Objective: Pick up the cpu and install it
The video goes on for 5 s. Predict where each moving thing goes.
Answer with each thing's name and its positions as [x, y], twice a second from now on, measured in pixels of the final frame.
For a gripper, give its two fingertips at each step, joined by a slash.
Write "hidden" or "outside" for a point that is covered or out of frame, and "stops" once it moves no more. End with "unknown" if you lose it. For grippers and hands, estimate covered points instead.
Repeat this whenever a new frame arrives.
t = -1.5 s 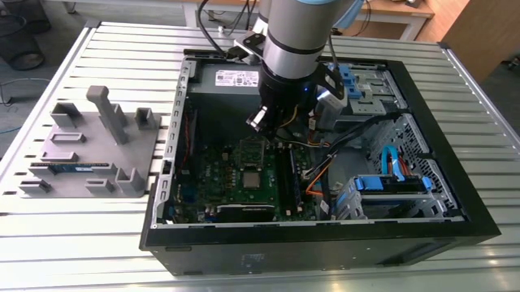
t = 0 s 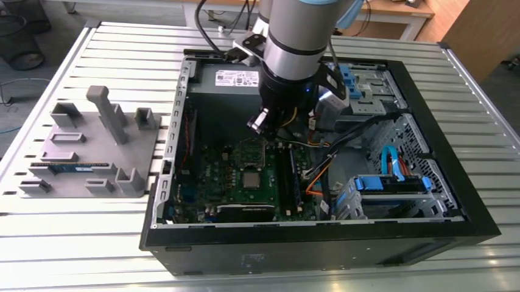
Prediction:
metal CPU socket cover: [252, 155] [252, 156] [252, 157] [251, 158] [251, 160] [251, 169] [252, 180] stops
gripper: [272, 140]/[272, 141] [272, 143]/[272, 143] [273, 145]/[273, 146] [273, 148]/[273, 148] [273, 152]/[273, 152] [274, 155]/[274, 155] stops

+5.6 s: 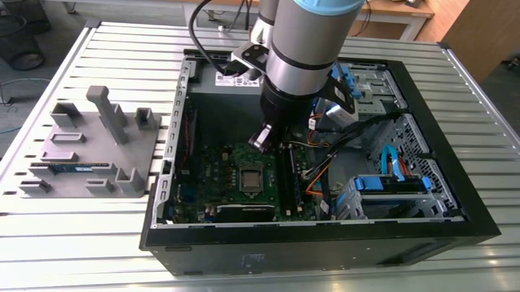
gripper: [274, 155]/[274, 155] [275, 154]/[274, 154] [275, 154]/[274, 154] [274, 152]/[274, 152] [274, 148]/[274, 148] [273, 145]/[273, 145] [273, 142]/[273, 142] stops

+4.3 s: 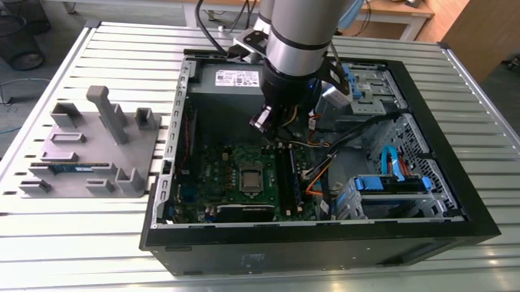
gripper: [274, 139]/[273, 139] [274, 140]/[274, 140] [274, 140]/[274, 140] [274, 140]/[274, 141] [273, 142]/[273, 142] [273, 143]/[273, 143] [273, 145]/[273, 145] [273, 148]/[273, 148] [273, 151]/[273, 151] stops

